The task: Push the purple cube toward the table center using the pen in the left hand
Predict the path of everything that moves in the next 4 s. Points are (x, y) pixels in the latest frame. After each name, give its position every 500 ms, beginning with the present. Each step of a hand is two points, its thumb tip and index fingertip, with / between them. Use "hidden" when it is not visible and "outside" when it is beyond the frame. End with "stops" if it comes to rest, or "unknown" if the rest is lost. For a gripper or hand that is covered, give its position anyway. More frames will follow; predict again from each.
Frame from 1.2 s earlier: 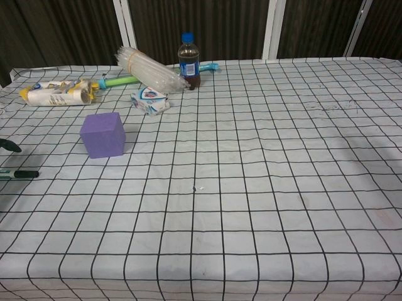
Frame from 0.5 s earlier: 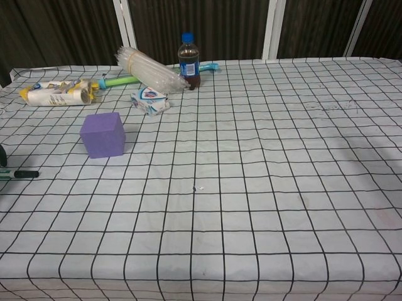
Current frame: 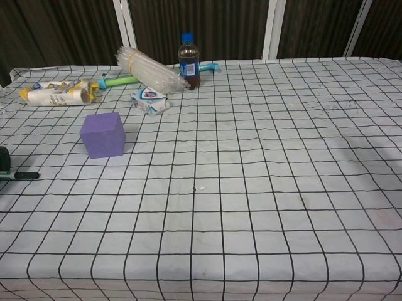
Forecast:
purple cube: (103, 135) (103, 135) (103, 135) (104, 135) (114, 137) (141, 148) (164, 165) (172, 174) (172, 174)
green marker pen with black cap: (3, 176) (11, 157) (15, 132) (40, 132) (68, 129) (96, 136) (119, 148) (102, 151) (63, 144)
left robot hand: (0, 182)/(5, 172) (2, 164)/(6, 153) (8, 140)/(11, 130) (35, 138)/(38, 129) (64, 135)/(67, 125) (94, 142)/(97, 131) (117, 154)/(122, 143) (99, 157)/(104, 146) (60, 150)/(63, 139)

